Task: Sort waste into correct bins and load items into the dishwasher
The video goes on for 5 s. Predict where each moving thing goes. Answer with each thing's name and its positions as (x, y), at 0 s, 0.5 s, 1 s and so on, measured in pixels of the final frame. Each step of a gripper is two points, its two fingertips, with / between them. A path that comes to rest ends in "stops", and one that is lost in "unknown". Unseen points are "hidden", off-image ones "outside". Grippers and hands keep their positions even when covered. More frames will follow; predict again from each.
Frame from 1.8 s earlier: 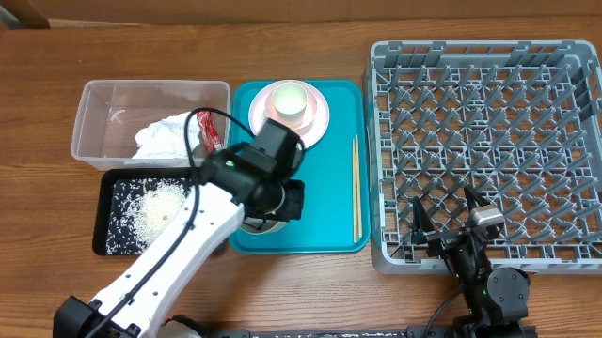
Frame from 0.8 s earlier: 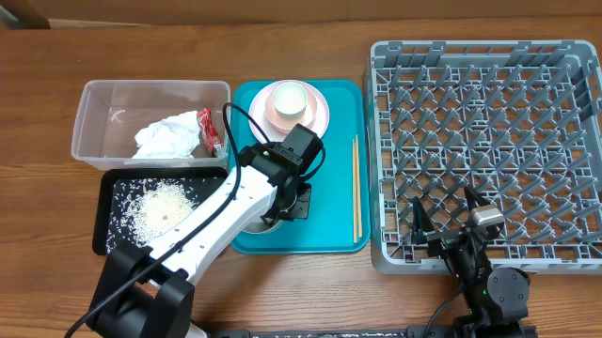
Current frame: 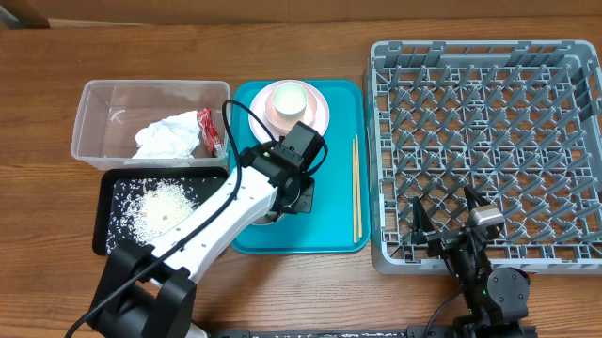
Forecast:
robot's left gripper: (290, 201)/(290, 201) (280, 201)/(301, 203) (345, 177)/(353, 178) (356, 198)/(359, 198) (349, 208)/(364, 206) (338, 198)/(354, 196) (343, 197)/(359, 196) (342, 200)/(358, 198) (346, 199)/(355, 199) (347, 205)/(356, 204) (351, 209)/(354, 209)

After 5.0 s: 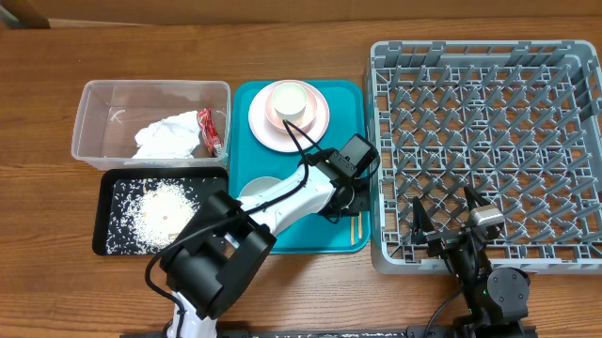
wooden chopstick: (352, 192) (346, 193) (340, 193) (334, 193) stops
robot's left gripper: (351, 209)/(354, 209) (338, 211)/(339, 211) (328, 210)/(339, 210) (314, 203)/(331, 202) (260, 156)/(292, 151) (165, 164)/(215, 143) stops
robot's right gripper: (418, 196)/(467, 183) (418, 196)/(466, 183) (418, 196)/(467, 183) (418, 196)/(467, 183) (418, 196)/(467, 183) (418, 196)/(467, 183) (420, 195)/(469, 183) (413, 198)/(454, 184) (413, 208)/(437, 203) (458, 176)/(499, 187) (367, 125)/(402, 148)

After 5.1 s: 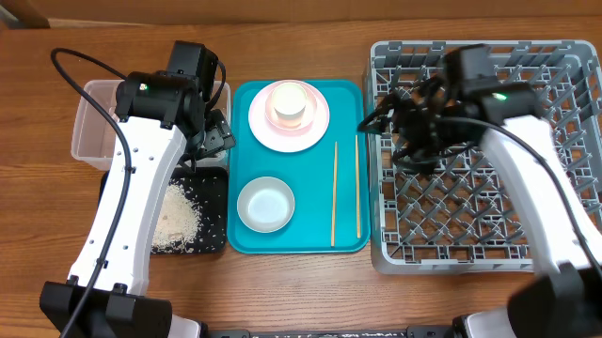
robot's right gripper: (354, 132)/(387, 157) (304, 169)/(349, 179) (318, 166)/(331, 168) (324, 174)/(330, 175) (332, 179)/(339, 180) (328, 187)/(335, 187) (329, 185)/(338, 185) (330, 192)/(340, 193) (329, 195)/(339, 195) (333, 194)/(336, 194) (335, 195)/(337, 195)

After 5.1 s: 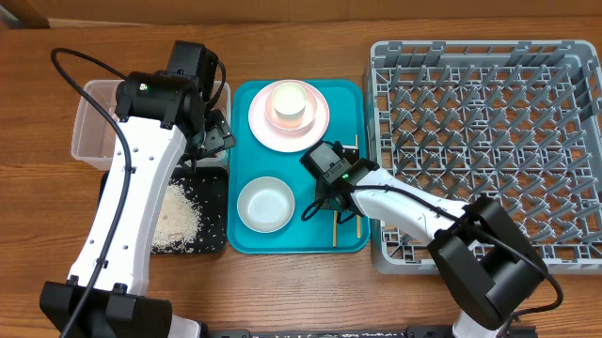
wooden chopstick: (336, 193) (340, 191) (362, 163) (388, 145) (396, 142) (394, 143) (392, 156) (394, 176) stops
robot's right gripper: (336, 195)/(336, 195) (338, 189)/(338, 189) (358, 156)/(358, 156) (397, 142)/(397, 142) (399, 142)/(399, 142) (395, 143)/(396, 143) (392, 156)/(394, 156) (391, 160)/(396, 159) (349, 135)/(365, 133) (324, 172)/(345, 171) (330, 193)/(361, 191)

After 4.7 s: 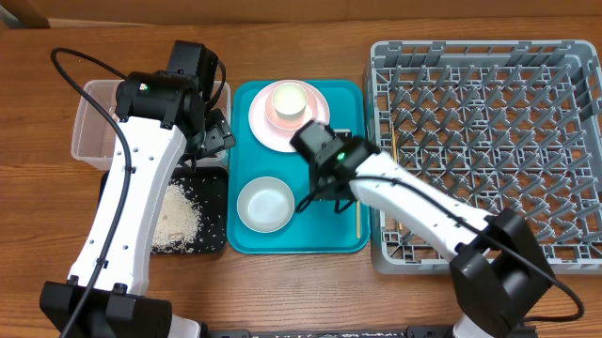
wooden chopstick: (357, 186) (357, 186) (357, 186) (350, 186) (345, 186) stops
robot's right gripper: (322, 186)/(346, 184) (331, 196)/(364, 194) (327, 197)/(360, 196) (324, 197)/(350, 196) (329, 197)/(344, 196) (333, 197)/(340, 197) (334, 202)/(341, 203) (336, 205)/(343, 206) (338, 197)/(353, 198) (341, 188)/(354, 191) (340, 187)/(352, 189)

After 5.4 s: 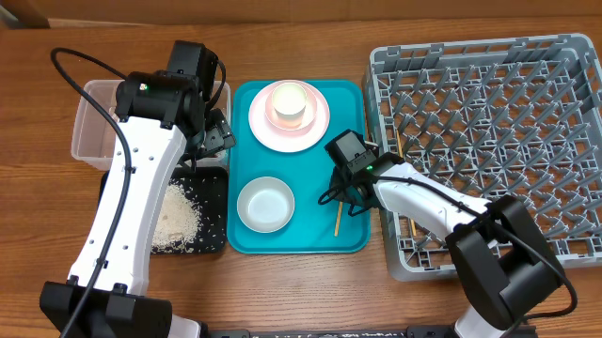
wooden chopstick: (344, 186) (342, 186) (340, 167) (337, 148) (392, 137) (410, 144) (408, 158) (407, 171) (405, 182) stops
robot's right gripper: (341, 188)/(350, 190) (338, 186)/(343, 187) (344, 191)/(344, 191) (338, 146)/(338, 146) (407, 136)/(407, 136) (409, 148)/(409, 148) (407, 148)/(409, 148) (399, 149)/(410, 147) (385, 156)/(399, 155) (383, 172)/(393, 171) (379, 166)/(383, 166)

